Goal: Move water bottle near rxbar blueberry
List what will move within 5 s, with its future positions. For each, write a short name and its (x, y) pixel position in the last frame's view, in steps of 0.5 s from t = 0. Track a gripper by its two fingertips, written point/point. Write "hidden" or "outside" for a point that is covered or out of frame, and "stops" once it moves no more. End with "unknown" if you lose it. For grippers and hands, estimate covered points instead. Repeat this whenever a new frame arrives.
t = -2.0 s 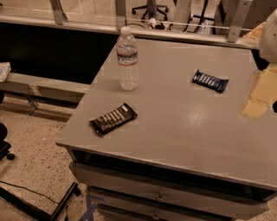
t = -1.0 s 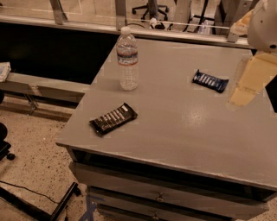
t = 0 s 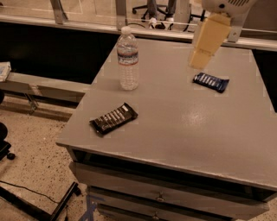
robot gripper with yellow fingers: (195, 71)/(193, 4) (176, 61)/(178, 3) (161, 62)/(165, 8) (149, 69)/(153, 18) (137, 70)/(143, 21) (130, 61)/(140, 20) (126, 52)/(136, 18) (122, 47)/(136, 18) (119, 46)/(135, 21) (117, 47)/(135, 25) (109, 46)/(129, 26)

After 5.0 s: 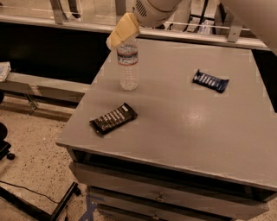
clear plastic water bottle: (128, 60) (128, 60) (128, 60) (128, 60) (131, 58) (136, 56) (145, 50) (166, 45) (186, 49) (203, 55) (216, 63)
robot gripper with yellow fingers: (109, 46)/(129, 26) (102, 44)/(123, 26) (99, 44)/(122, 27) (110, 45)/(131, 32) (118, 43)/(137, 32) (124, 39)/(141, 30) (135, 34)/(150, 25) (157, 27)/(171, 18) (179, 30)/(191, 20) (197, 37)/(208, 26) (210, 47)/(221, 35)

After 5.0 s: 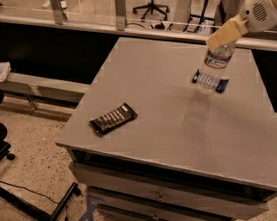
clear plastic water bottle: (216, 63) (223, 69) (226, 71) (227, 73) (228, 74) (230, 75) (230, 75) (230, 75) (232, 75) stops
robot gripper with yellow fingers: (210, 47)/(221, 35) (218, 51)/(228, 39) (220, 54)/(231, 42) (222, 56)/(232, 43) (223, 57)/(234, 44) (225, 58)/(235, 45) (225, 57)/(235, 45) (223, 58)/(235, 45) (220, 58)/(238, 44) (217, 59)/(240, 43) (224, 57)/(250, 42)

